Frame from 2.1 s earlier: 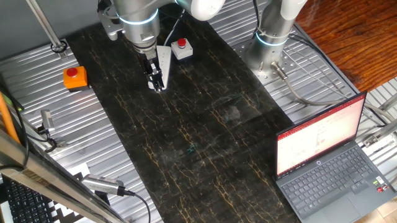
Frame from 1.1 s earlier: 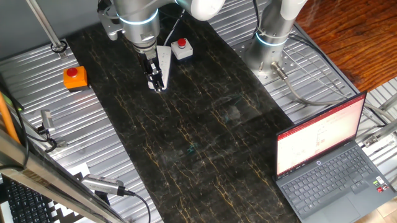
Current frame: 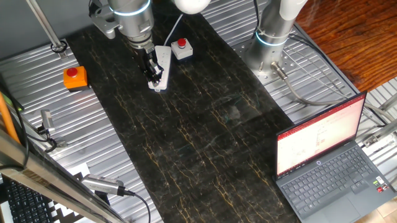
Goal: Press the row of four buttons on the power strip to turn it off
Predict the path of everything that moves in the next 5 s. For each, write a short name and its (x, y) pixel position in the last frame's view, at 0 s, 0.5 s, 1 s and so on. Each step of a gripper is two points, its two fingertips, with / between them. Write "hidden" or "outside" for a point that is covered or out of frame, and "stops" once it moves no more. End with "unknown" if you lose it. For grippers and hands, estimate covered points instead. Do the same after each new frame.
gripper: (156, 84)/(151, 80) (154, 82)/(153, 82) (154, 82)/(154, 82) (153, 82)/(153, 82) (153, 82)/(153, 82) (153, 82)/(153, 82) (153, 82)/(153, 82) (152, 77)/(152, 77) (151, 69)/(151, 69) (151, 63)/(151, 63) (151, 63)/(151, 63)

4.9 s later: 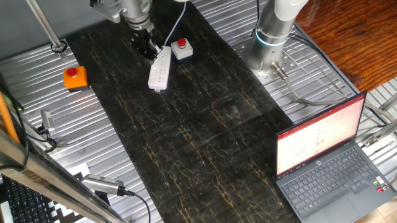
gripper: (151, 63)/(151, 63) (151, 63)/(151, 63) (151, 63)/(151, 63) (150, 59)/(150, 59) (150, 51)/(145, 50) (154, 46)/(145, 45) (155, 52)/(146, 50) stops

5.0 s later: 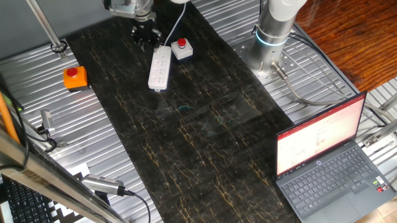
gripper: (155, 52)/(146, 50) (155, 53)/(147, 52) (156, 55)/(147, 53) (156, 54)/(147, 53) (155, 60)/(146, 59) stops

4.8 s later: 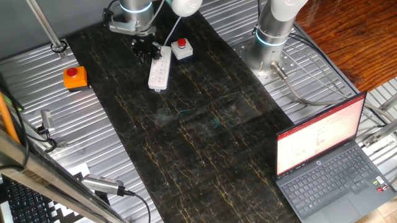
gripper: (155, 62)/(146, 61) (154, 63)/(145, 61) (154, 62)/(145, 60) (151, 67)/(142, 65) (152, 69)/(143, 67) (153, 70)/(144, 68) (153, 71)/(144, 69) (150, 69)/(141, 68) (150, 75)/(141, 74) (150, 78)/(141, 77) (150, 79)/(141, 77)

